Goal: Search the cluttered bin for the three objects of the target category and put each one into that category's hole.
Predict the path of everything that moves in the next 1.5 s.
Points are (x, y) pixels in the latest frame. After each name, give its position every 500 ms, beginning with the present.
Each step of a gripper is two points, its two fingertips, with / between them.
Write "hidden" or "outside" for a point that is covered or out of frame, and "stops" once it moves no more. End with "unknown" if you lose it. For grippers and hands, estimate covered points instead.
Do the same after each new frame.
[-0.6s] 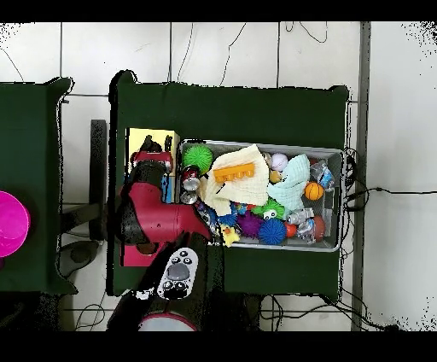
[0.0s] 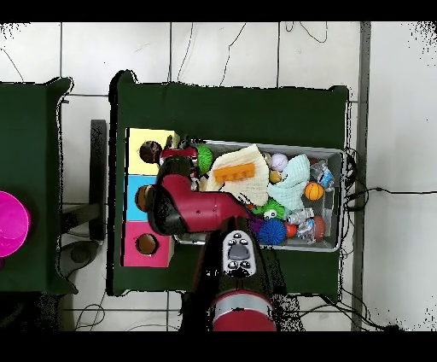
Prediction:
gripper: (173, 136)/(187, 135) (206, 138)/(220, 136) (208, 145)/(221, 142) (194, 164)/(206, 159)

